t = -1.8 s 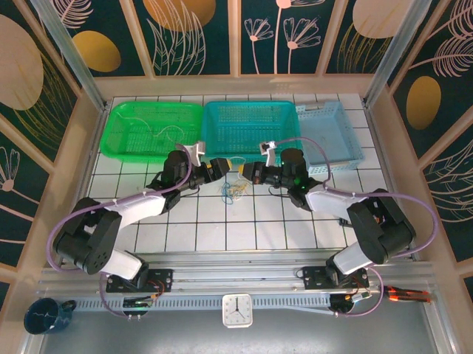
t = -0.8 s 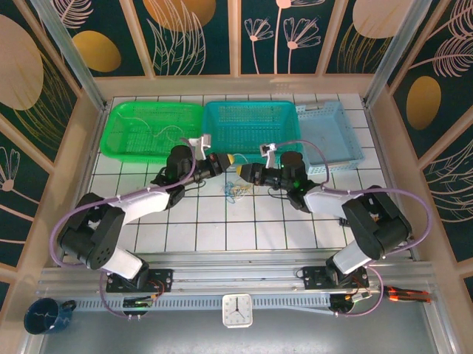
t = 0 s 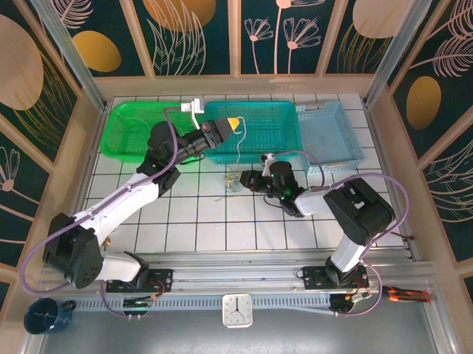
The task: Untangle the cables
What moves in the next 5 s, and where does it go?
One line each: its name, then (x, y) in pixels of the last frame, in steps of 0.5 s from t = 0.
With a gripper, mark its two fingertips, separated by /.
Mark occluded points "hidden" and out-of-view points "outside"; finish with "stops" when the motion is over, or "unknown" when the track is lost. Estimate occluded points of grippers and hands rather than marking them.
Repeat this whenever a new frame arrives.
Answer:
long white cable: (239, 147) (242, 140) (243, 136) (244, 131) (242, 110) (235, 93) (202, 109) (170, 125) (158, 133) (158, 136) (157, 139)
yellow cable: (234, 181) (237, 181) (243, 181) (248, 182) (251, 183) stops
yellow cable: (234, 182) (236, 181) (242, 182) (247, 182) stops
yellow cable: (233, 184) (235, 182) (242, 183) (247, 183) stops
short white cable: (233, 184) (235, 180) (238, 183) (243, 184) stops
robot's left gripper: (237, 121)/(237, 121) (235, 111)/(235, 111) (237, 107)/(237, 107) (238, 102)/(238, 102) (228, 75)/(228, 75) (193, 49)/(193, 49) (161, 62)/(161, 62) (153, 89)/(153, 89) (136, 102)/(158, 94) (143, 103)/(164, 93) (168, 120)/(187, 113)
robot's right gripper: (241, 175)/(246, 176) (244, 179)/(251, 180) (243, 167)/(254, 167) (240, 160)/(248, 161) (248, 177)/(254, 178) (249, 176)/(256, 177) (249, 168)/(260, 170) (250, 170)/(262, 171) (251, 172)/(263, 173) (255, 173)/(267, 176) (260, 181)/(270, 186)

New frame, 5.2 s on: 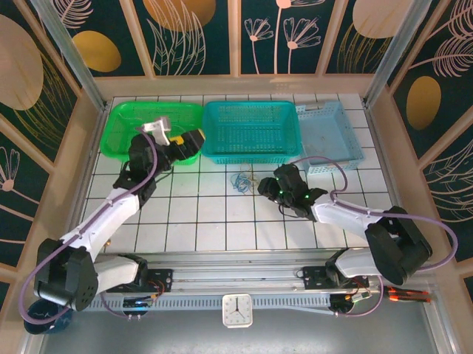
yellow cable: (253, 182) (253, 182) (250, 181) (248, 179) (246, 178) (245, 178) (245, 176) (245, 172) stops
robot's left gripper: (183, 137)/(200, 132) (202, 166)/(219, 162) (205, 167)/(222, 162) (205, 167)/(222, 163) (210, 168)/(226, 164) (221, 170)/(234, 167) (226, 171)/(233, 166) (226, 180)/(232, 177) (233, 175)/(240, 171) (229, 174)/(235, 171) (225, 172)/(231, 169)
robot's right gripper: (262, 186)/(273, 192) (262, 193)/(270, 198) (264, 192)/(267, 194) (262, 182)/(263, 182) (259, 178)/(260, 178) (258, 180)/(258, 180) (255, 177)/(256, 177) (256, 171)/(256, 171) (254, 171)/(254, 171) (251, 173)/(252, 173) (250, 171)/(250, 171)

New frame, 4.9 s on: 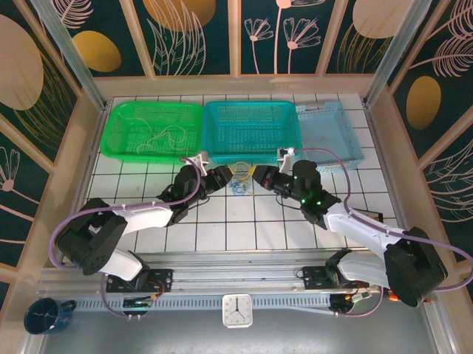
yellow cable: (242, 171) (242, 172) (241, 171) (241, 169) (238, 168) (236, 168) (235, 169) (234, 169) (231, 165) (232, 167) (233, 170)
robot's left gripper: (226, 172)/(231, 169) (226, 173)/(234, 169) (226, 174)/(234, 171) (216, 176)/(227, 171) (224, 178)/(235, 174) (224, 173)/(232, 169) (222, 171)/(227, 168) (224, 165)/(224, 165) (221, 160)/(221, 160) (225, 161)/(225, 161) (230, 165)/(230, 165)
robot's right gripper: (250, 170)/(250, 170) (251, 171)/(251, 171) (250, 169)/(251, 169) (252, 168)/(252, 169) (248, 169)/(249, 169) (243, 167)/(243, 167) (243, 168)/(243, 168) (246, 172)/(246, 172) (256, 172)/(264, 174) (261, 151)/(273, 152) (247, 162)/(256, 163)

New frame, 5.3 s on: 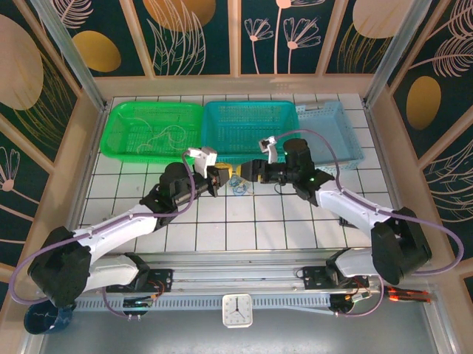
yellow cable: (232, 171) (234, 172) (236, 173) (249, 166) (264, 159) (283, 150) (301, 142) (307, 139) stops
robot's left gripper: (231, 167)/(231, 167) (232, 168)/(232, 168) (231, 167)/(231, 167) (224, 170)/(224, 170) (214, 163)/(226, 167) (210, 164)/(228, 168) (210, 166)/(229, 168) (208, 168)/(227, 169) (203, 169)/(223, 167) (200, 154)/(218, 149) (204, 148)/(222, 144)
robot's right gripper: (237, 171)/(245, 171) (234, 178)/(238, 177) (239, 183)/(239, 183) (269, 157)/(269, 157) (286, 136)/(287, 136) (331, 111)/(332, 112) (330, 111)/(338, 120) (317, 107)/(326, 115) (263, 164)/(272, 166) (250, 191)/(259, 192) (251, 195)/(256, 195)

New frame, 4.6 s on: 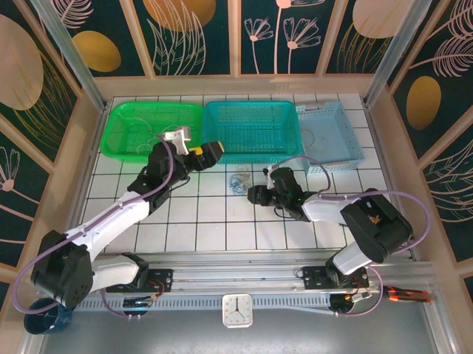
blue cable: (239, 186) (239, 186) (238, 185) (235, 190) (236, 196) (241, 200) stops
short white cable: (245, 187) (245, 186) (244, 185) (243, 189) (246, 193) (251, 203) stops
robot's left gripper: (202, 149)/(220, 145) (204, 149)/(222, 144) (204, 155)/(222, 150) (207, 164)/(224, 159) (209, 167)/(225, 162) (209, 169)/(226, 163) (205, 171)/(222, 165) stops
robot's right gripper: (249, 193)/(258, 193) (252, 195)/(254, 195) (249, 186)/(249, 186) (248, 190)/(248, 190) (252, 200)/(253, 200) (252, 185)/(260, 184) (249, 178)/(257, 177) stops

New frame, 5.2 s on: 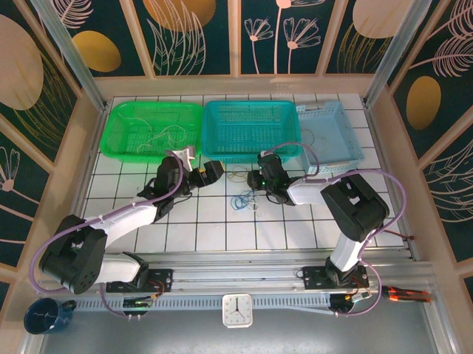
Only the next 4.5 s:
yellow cable: (238, 174) (238, 174) (238, 173) (236, 170) (232, 162) (230, 157) (230, 157) (229, 156) (228, 157) (231, 153)
robot's left gripper: (205, 171)/(222, 165) (205, 170)/(222, 165) (205, 170)/(222, 165) (207, 168)/(224, 168) (214, 167)/(231, 173) (210, 162)/(229, 168) (210, 164)/(225, 164) (218, 165)/(227, 161) (221, 164)/(228, 161) (225, 162)/(225, 162)
robot's right gripper: (251, 177)/(256, 177) (253, 179)/(253, 179) (254, 171)/(254, 171) (248, 152)/(248, 152) (244, 147)/(244, 147) (243, 149)/(243, 149) (242, 148)/(243, 148) (240, 147)/(240, 147) (235, 150)/(235, 150) (246, 138)/(246, 138)

